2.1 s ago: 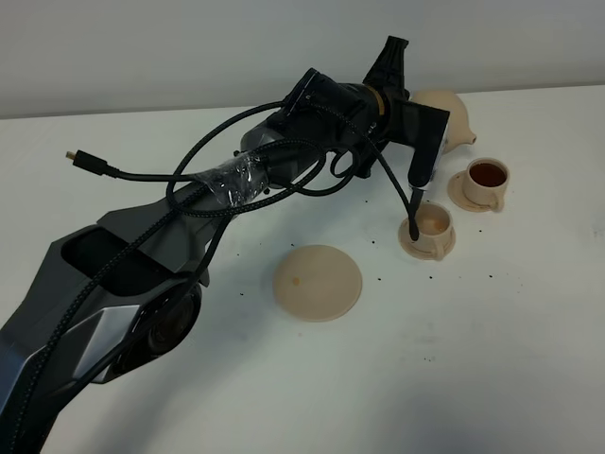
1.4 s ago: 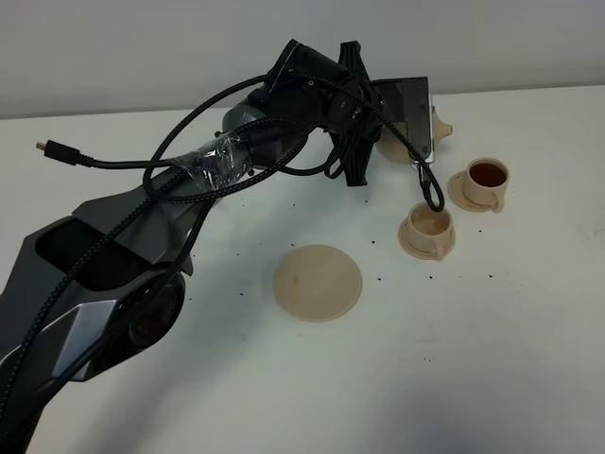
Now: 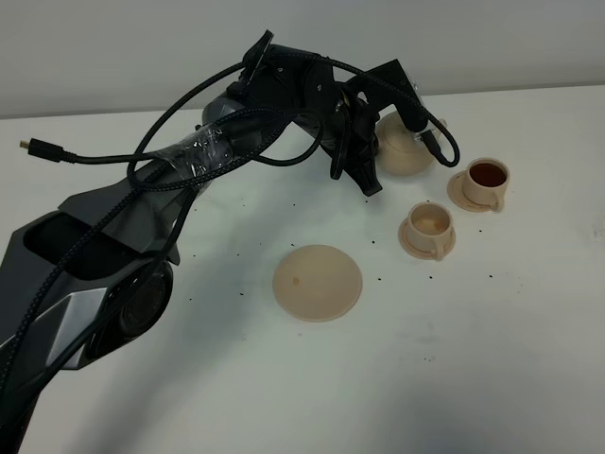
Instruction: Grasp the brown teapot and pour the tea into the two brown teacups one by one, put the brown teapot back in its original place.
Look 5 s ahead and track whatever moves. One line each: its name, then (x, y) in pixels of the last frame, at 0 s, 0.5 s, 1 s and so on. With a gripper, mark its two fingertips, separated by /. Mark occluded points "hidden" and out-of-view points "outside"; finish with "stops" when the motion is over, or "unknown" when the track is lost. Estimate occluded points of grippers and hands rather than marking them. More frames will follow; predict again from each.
brown teapot: (405, 144) (408, 164) (407, 167) (379, 155) (347, 168) (371, 168) (374, 171) (379, 173) (395, 174) (388, 172) (388, 171)
black robot gripper: (375, 158)/(369, 151) (378, 173)/(372, 167) (378, 177)/(372, 170) (347, 162)/(341, 154) (314, 169)/(309, 161) (337, 162)/(335, 154) (342, 158)/(342, 150) (347, 157)/(349, 149) (363, 155)/(366, 147) (359, 151)/(363, 143) (361, 147)/(366, 141)

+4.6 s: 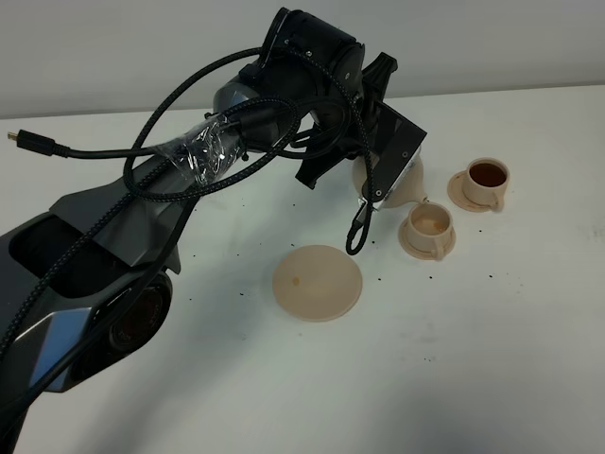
brown teapot: (388, 172) (388, 171) (391, 168) (396, 170) (401, 172) (404, 169) (405, 168) (412, 166) (414, 164) stops
black robot gripper: (358, 150)/(363, 143) (362, 147)/(367, 140) (366, 143)/(372, 136) (372, 145)/(379, 138) (378, 147)/(384, 140) (381, 144)/(388, 137) (383, 142)/(390, 135) (391, 140)/(397, 134) (394, 138)/(401, 132) (396, 135)/(403, 130) (400, 134)/(407, 129)

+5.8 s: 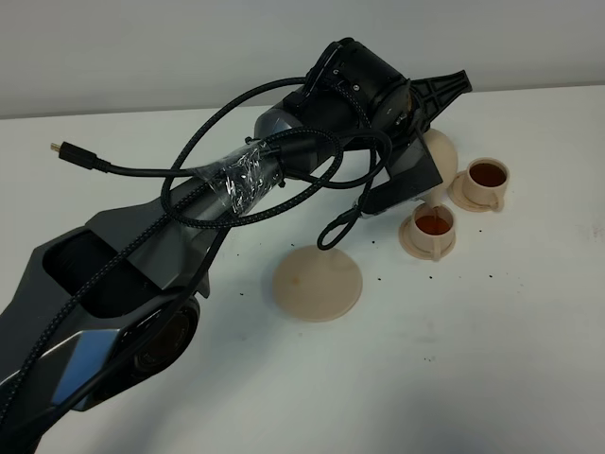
brown teapot: (424, 163) (423, 161) (423, 161) (423, 160) (424, 160) (426, 159) (429, 156) (432, 160) (434, 163) (398, 162) (386, 157)
black robot gripper: (408, 134)/(416, 130) (408, 134)/(415, 129) (407, 133)/(415, 129) (408, 133)/(415, 128) (408, 132)/(416, 128) (410, 131)/(417, 126) (413, 128)/(420, 124) (414, 132)/(422, 127) (411, 136)/(419, 130) (368, 144)/(371, 137) (354, 160)/(350, 151)

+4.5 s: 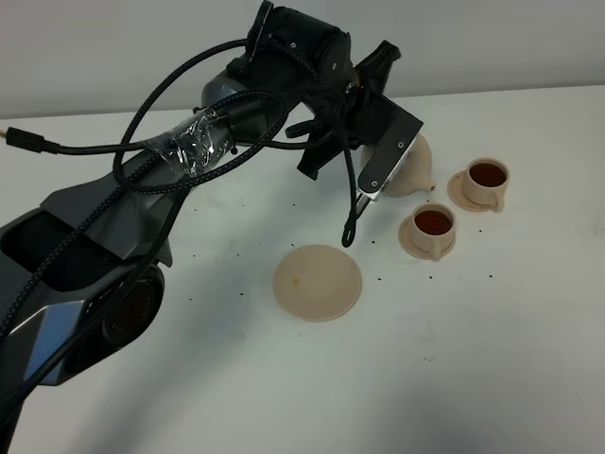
brown teapot: (396, 162) (386, 156) (372, 180) (369, 192) (376, 195) (361, 170) (356, 136) (344, 142) (304, 236) (320, 247) (311, 271)
black robot gripper: (366, 145)/(370, 137) (353, 160)/(350, 152) (338, 184)/(334, 176) (334, 191)/(330, 183) (340, 193)/(337, 185) (325, 175)/(319, 169) (325, 157)/(317, 151) (317, 164)/(307, 160) (280, 254)/(269, 250) (296, 273)/(286, 269) (287, 295)/(277, 291)

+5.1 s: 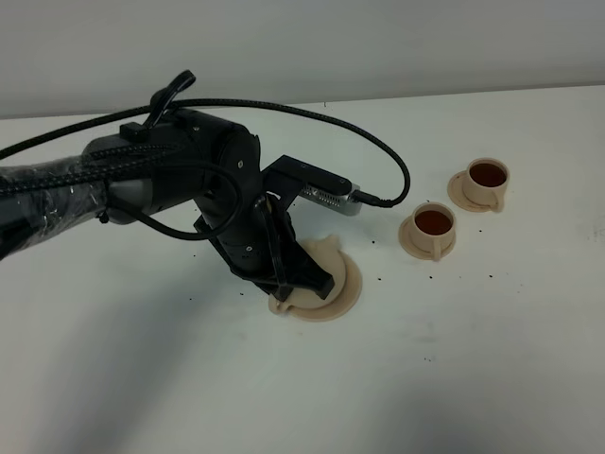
black robot gripper: (285, 299)/(276, 294) (289, 293)/(280, 288) (290, 304)/(281, 300) (294, 305)/(280, 298) (279, 313)/(261, 308) (264, 321)/(241, 318) (116, 317)/(77, 314) (23, 293)/(0, 291) outside outside outside

